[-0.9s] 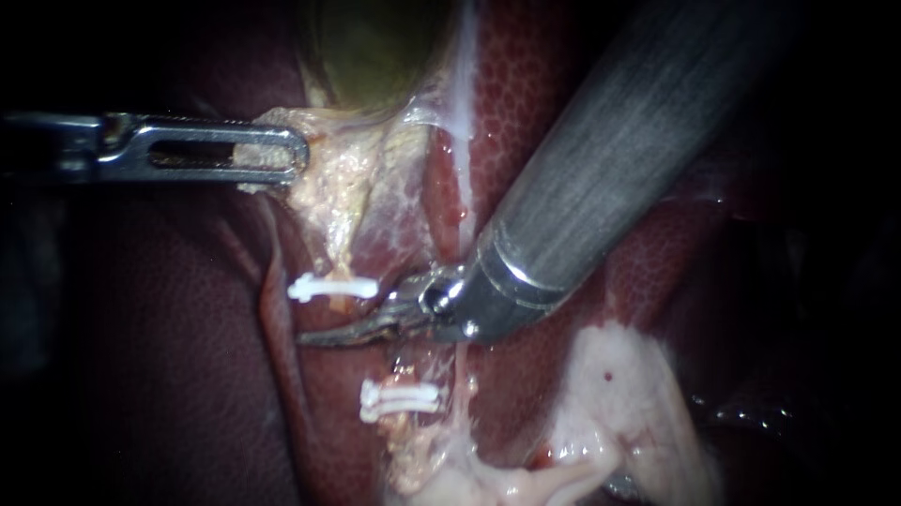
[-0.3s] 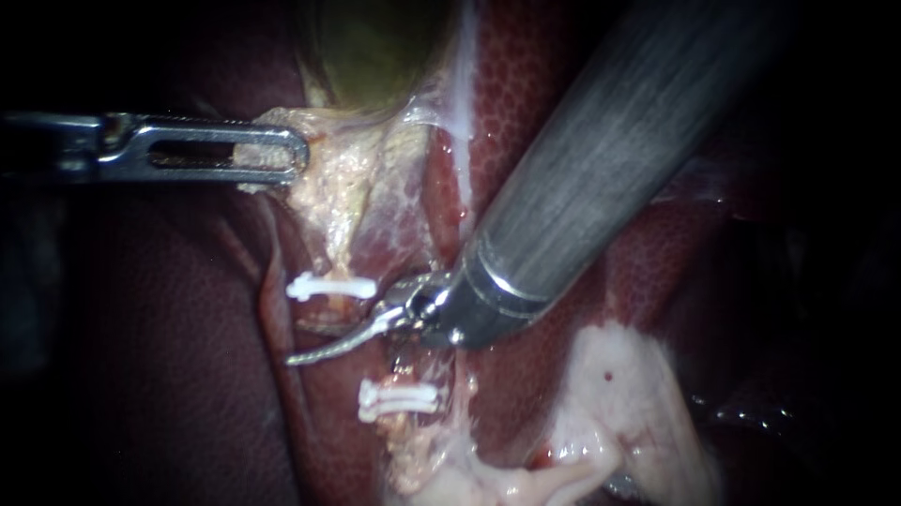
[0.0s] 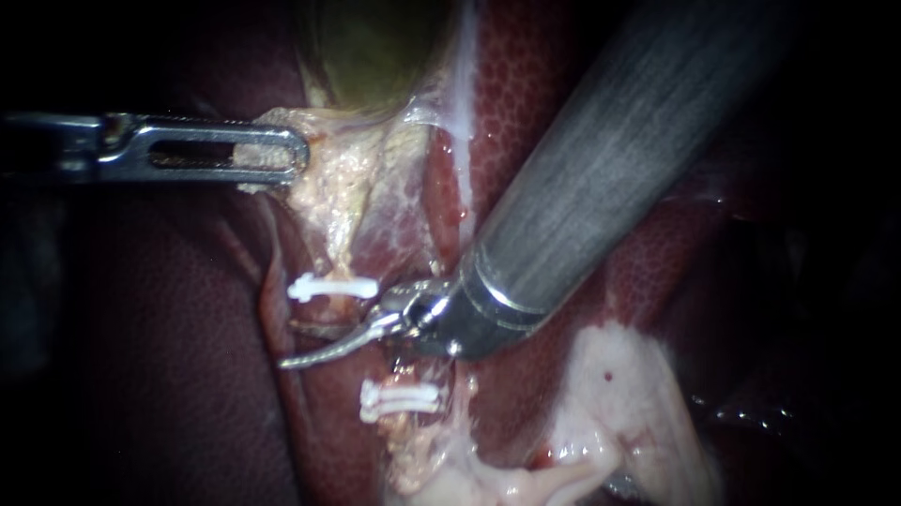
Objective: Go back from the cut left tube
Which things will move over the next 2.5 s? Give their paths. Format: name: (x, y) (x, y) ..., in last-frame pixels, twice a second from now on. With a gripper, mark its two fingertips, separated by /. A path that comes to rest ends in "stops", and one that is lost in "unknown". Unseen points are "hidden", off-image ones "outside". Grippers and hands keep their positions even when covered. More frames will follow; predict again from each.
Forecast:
pale cut duct with white clip: (332, 204) (332, 204) (332, 204) (332, 204) (349, 208) (374, 215)
left gripper: (307, 149)/(303, 160) (306, 149)/(301, 160) (304, 149)/(300, 160) (307, 149)/(303, 160) (329, 157)/(324, 169) (359, 170)/(353, 181)
right gripper: (291, 326)/(279, 365) (334, 360)/(339, 409) (425, 320)/(436, 385) (493, 277)/(504, 350) (534, 249)/(546, 327) (535, 246)/(548, 325)

